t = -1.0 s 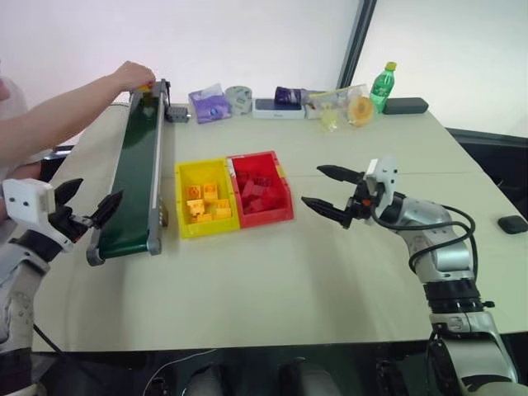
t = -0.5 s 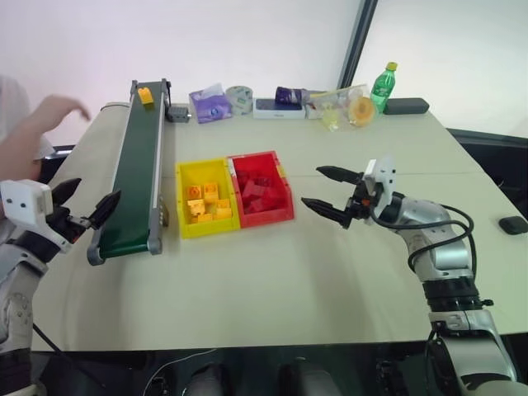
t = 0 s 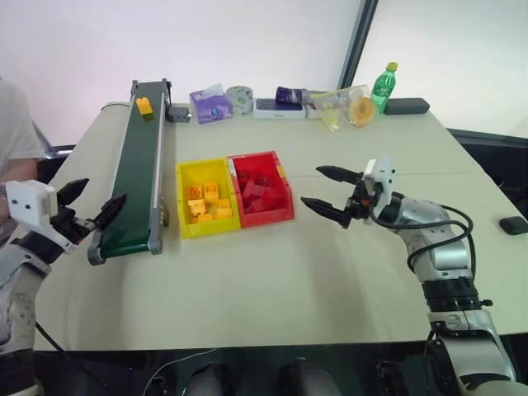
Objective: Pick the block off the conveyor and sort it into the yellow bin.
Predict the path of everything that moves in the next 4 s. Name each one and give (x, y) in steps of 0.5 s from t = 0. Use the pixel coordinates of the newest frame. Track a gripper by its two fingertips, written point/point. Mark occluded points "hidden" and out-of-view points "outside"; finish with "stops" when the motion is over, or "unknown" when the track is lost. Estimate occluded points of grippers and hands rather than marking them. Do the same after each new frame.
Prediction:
yellow toy block: (144, 106) (141, 118) (139, 130) (138, 144) (138, 160) (138, 177) (138, 194) (147, 170) (211, 172)
left gripper: (89, 179)/(127, 194) (67, 175)/(109, 185) (74, 185)/(114, 192) (92, 183)/(133, 187) (99, 178)/(137, 180) (114, 187)/(152, 188) (126, 196)/(151, 197) (135, 169)/(157, 169) (201, 166)/(221, 171)
right gripper: (316, 168)/(300, 198) (315, 168)/(300, 197) (314, 168)/(299, 198) (312, 169)/(297, 198) (311, 170)/(298, 202) (306, 178)/(296, 213) stops

